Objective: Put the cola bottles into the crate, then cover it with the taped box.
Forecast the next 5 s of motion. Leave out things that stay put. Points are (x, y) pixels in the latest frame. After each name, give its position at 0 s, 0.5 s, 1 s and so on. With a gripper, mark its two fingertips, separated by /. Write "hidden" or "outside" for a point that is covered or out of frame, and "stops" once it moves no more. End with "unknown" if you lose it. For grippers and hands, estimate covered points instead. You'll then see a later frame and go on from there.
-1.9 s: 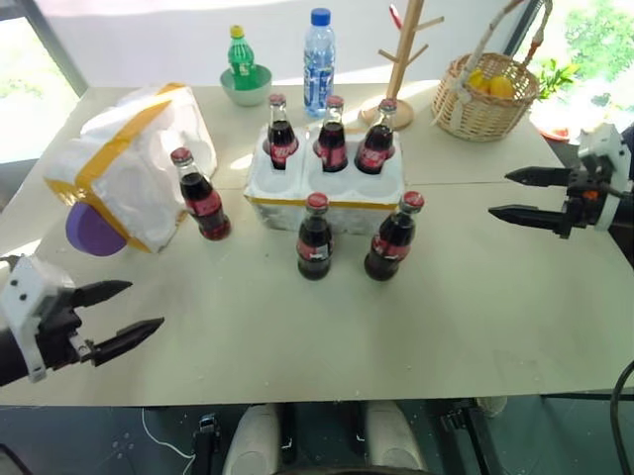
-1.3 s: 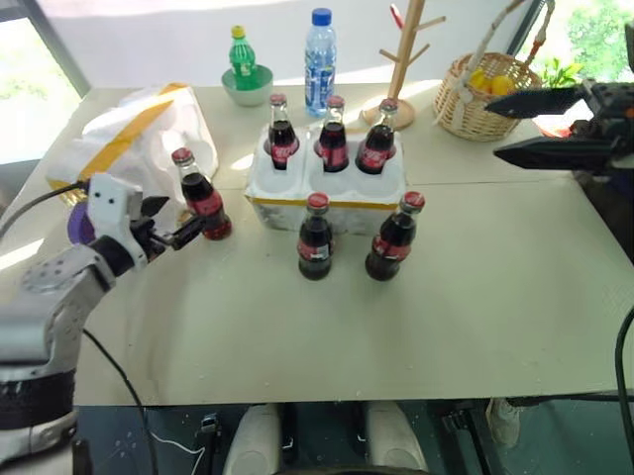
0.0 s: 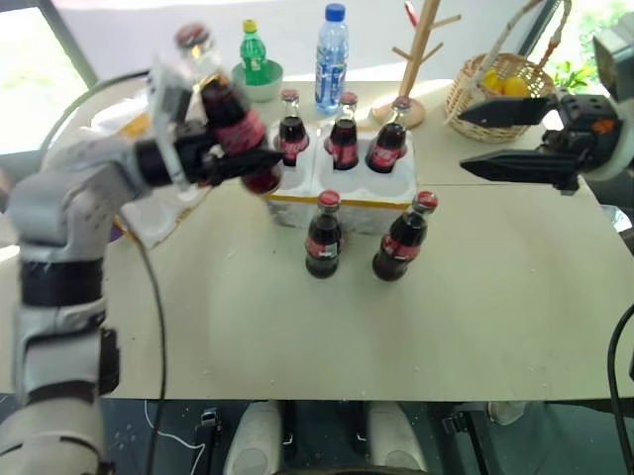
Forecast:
glass cola bottle: (231, 117) (280, 125) (315, 155) (342, 170) (342, 170) (342, 170) (342, 170) (342, 170) (342, 170) (336, 170) (345, 170)
glass cola bottle: (324, 237) (324, 237) (324, 237) (324, 237) (324, 237) (317, 236) (281, 213) (282, 129) (287, 165) (280, 167) (290, 167)
left gripper: (256, 127)/(284, 155) (285, 119)/(309, 147) (295, 124)/(314, 159) (295, 154)/(306, 196) (324, 213)/(330, 257) (332, 222)/(341, 257) (300, 195)/(311, 224) (301, 112)/(314, 131) (300, 156)/(311, 186) (228, 149)/(236, 188) (279, 201)/(277, 249)
right gripper: (458, 117)/(459, 163) (466, 119)/(463, 166) (476, 124)/(468, 169) (482, 123)/(471, 168) (481, 120)/(471, 165) (486, 120)/(474, 164) (486, 128)/(474, 169) (484, 143)/(470, 182) (487, 166)/(470, 202) (480, 229)/(459, 261) (426, 238)/(396, 257)

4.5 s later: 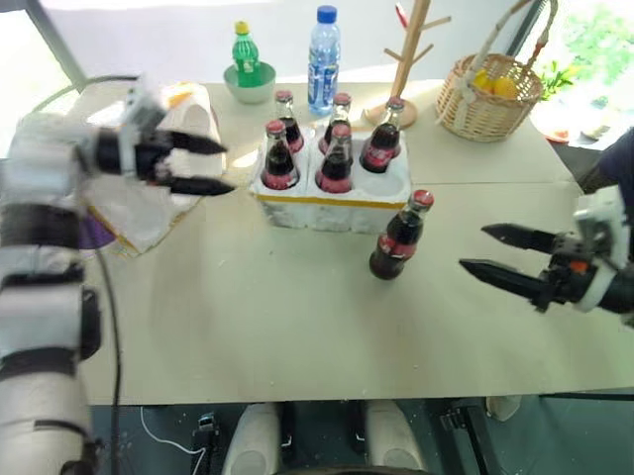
glass cola bottle: (400, 238) (409, 238) (410, 214) (416, 130) (390, 151) (386, 165) (383, 173) (383, 173) (385, 173) stops
white foam box with yellow tape: (134, 164) (145, 163) (143, 163) (138, 163) (135, 164) (135, 164) (135, 164) (135, 164) (140, 151) (192, 98) (349, 63)
left gripper: (228, 149)/(236, 188) (279, 201)/(277, 249) (284, 199)/(288, 245) (276, 194)/(284, 238) (258, 185)/(271, 229) (187, 167)/(208, 208) (77, 166)/(112, 201) (43, 217)/(72, 244) (88, 198)/(100, 221) (129, 138)/(137, 157) (252, 57)/(254, 77)
right gripper: (480, 229)/(459, 261) (426, 238)/(396, 257) (409, 211)/(380, 223) (407, 134)/(380, 148) (392, 146)/(366, 163) (423, 141)/(394, 165) (454, 124)/(434, 162) (453, 95)/(460, 156) (446, 116)/(448, 171) (460, 122)/(459, 172) (474, 132)/(468, 177)

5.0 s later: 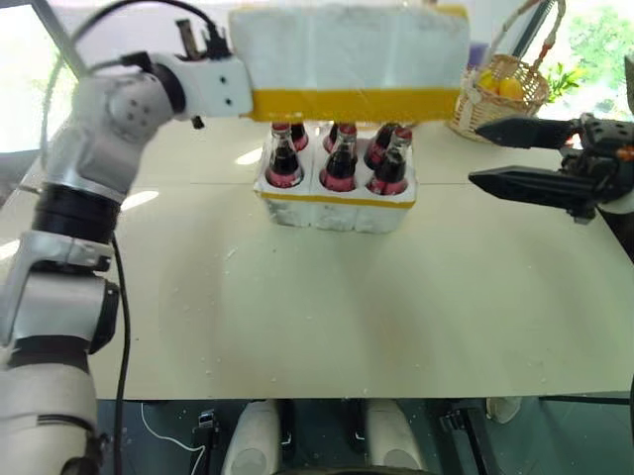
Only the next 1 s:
white foam box with yellow tape: (349, 63) (343, 130) (343, 130)
left gripper: (252, 57)/(254, 77) (254, 107)/(254, 127) (174, 173)/(205, 213)
right gripper: (474, 132)/(468, 177) (477, 134)/(468, 175) (478, 169)/(465, 208)

